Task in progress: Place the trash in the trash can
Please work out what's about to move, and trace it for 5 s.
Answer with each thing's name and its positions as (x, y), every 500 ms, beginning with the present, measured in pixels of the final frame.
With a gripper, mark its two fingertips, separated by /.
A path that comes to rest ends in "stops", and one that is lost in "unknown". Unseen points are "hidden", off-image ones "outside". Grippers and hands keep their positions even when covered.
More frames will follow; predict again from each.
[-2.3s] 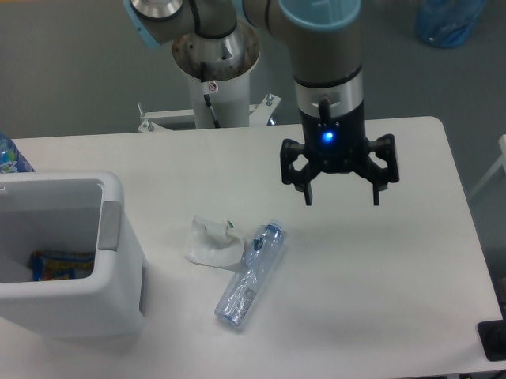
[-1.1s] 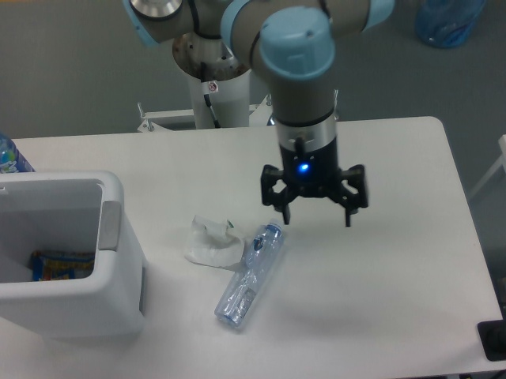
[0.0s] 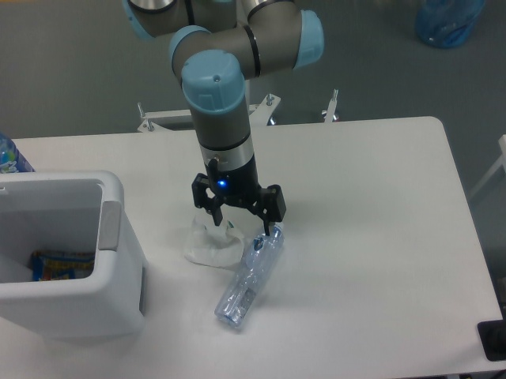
crumpled white wrapper: (214, 244) (214, 244) (214, 244) (215, 245) (215, 246) (218, 246) (223, 246) (235, 245) (250, 243) (234, 228) (191, 213)
gripper: (267, 231)/(220, 223) (252, 227)/(218, 206) (232, 230)/(210, 200) (222, 238)/(204, 206) (220, 242)/(202, 210) (216, 235)/(208, 224) (212, 229)/(212, 229) (216, 229)/(216, 229) (221, 228)/(221, 228) (247, 223)/(247, 223) (163, 196)/(163, 196)

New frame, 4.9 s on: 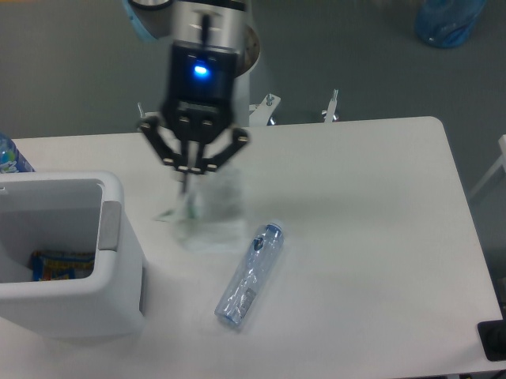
crumpled white wrapper: (209, 212) (130, 219) (52, 226) (68, 256) (73, 266) stops
gripper: (193, 198)/(193, 198) (87, 193)/(87, 193) (29, 209)/(26, 208) (50, 209)/outside (147, 226)/(80, 209) (292, 223)/(231, 220) (340, 259)/(285, 262) (323, 289)/(270, 289) (276, 302)/(228, 292) (261, 299)/(219, 285) (254, 310)/(213, 295)

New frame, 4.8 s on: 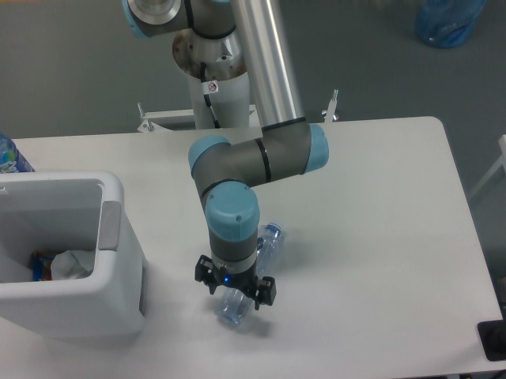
clear plastic bottle: (250, 275) (250, 275) (250, 275) (248, 273) (244, 270) (244, 270) (252, 271) (260, 271) (252, 267) (183, 248) (105, 241)
gripper: (257, 305)/(216, 290) (249, 310)/(210, 295) (252, 309)/(212, 295) (251, 307)/(216, 294) (247, 305)/(221, 296) (245, 305)/(222, 296) (261, 299)/(234, 293) (291, 292)/(255, 288) (282, 290)/(238, 287) (200, 267)/(151, 259) (132, 261)/(81, 251)

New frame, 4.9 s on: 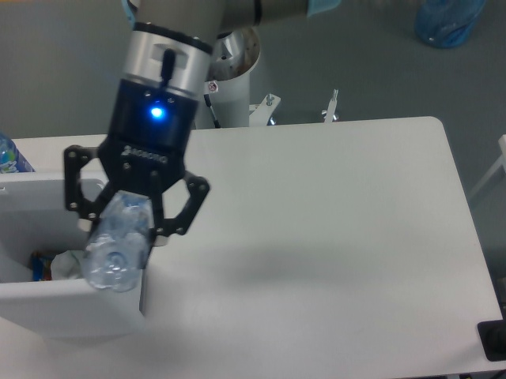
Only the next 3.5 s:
clear plastic bottle: (122, 238) (44, 249) (16, 253) (66, 262) (74, 267) stops
gripper: (142, 259)/(91, 249) (58, 268)/(7, 254) (20, 283)/outside (30, 287)/outside (72, 288)/outside (219, 275)/(139, 257) (316, 257)/(246, 251) (342, 237)/(278, 232)

